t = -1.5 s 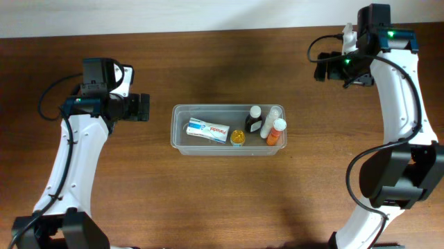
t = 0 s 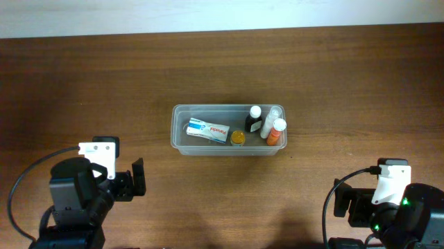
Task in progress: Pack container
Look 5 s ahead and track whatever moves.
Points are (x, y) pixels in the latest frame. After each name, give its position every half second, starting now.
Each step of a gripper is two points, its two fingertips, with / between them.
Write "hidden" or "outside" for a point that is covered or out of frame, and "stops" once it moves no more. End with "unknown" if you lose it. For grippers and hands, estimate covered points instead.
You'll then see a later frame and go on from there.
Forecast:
robot's left gripper: (100, 162)/(141, 161) (100, 162)/(141, 161) (100, 162)/(141, 161) (100, 162)/(141, 162) (100, 162)/(142, 162) (100, 162)/(141, 162) (100, 162)/(142, 162) (97, 176)/(139, 175) (100, 154)/(141, 154) (114, 156)/(153, 161) (114, 156)/(153, 161)
robot's right gripper: (336, 182)/(378, 183) (336, 182)/(378, 183) (326, 166)/(366, 163) (313, 155)/(352, 148) (304, 160)/(339, 152) stops

